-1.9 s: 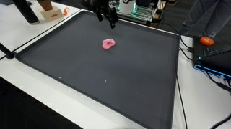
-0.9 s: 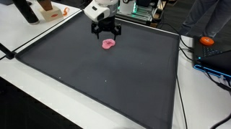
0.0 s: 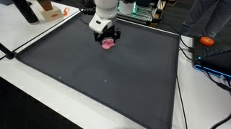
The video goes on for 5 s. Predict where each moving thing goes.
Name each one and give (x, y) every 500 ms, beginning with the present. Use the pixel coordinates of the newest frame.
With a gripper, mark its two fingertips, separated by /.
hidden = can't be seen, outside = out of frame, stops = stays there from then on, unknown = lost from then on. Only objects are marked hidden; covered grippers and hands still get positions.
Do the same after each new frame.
gripper: (101, 44)/(113, 43) (105, 45)/(110, 44) (107, 45)/(108, 44) (107, 45)/(108, 45) (103, 44)/(111, 43) (100, 38)/(114, 37) (97, 32)/(110, 33) (93, 29)/(102, 32) (93, 28)/(97, 34) (97, 29)/(97, 37) (101, 30)/(99, 38)

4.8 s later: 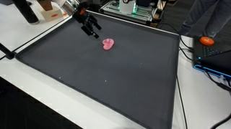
gripper: (100, 30)/(98, 37) (101, 31)/(98, 39) (99, 33)/(99, 42) (98, 35)/(102, 44) (95, 38)/(104, 46) (96, 43)/(109, 47) (100, 46)/(115, 47) (106, 49)/(120, 46) (109, 50)/(120, 44) (111, 49)/(120, 41) (112, 48)/(120, 40)

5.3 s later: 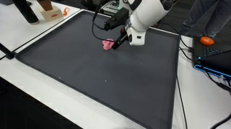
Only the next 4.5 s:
gripper: (113, 48)/(120, 39) (113, 49)/(121, 40) (110, 48)/(120, 42) (104, 47)/(118, 44) (97, 45)/(112, 46) (96, 41)/(110, 45) (99, 40)/(110, 46) (98, 31)/(110, 38) (100, 19)/(113, 26) (100, 20)/(113, 26)

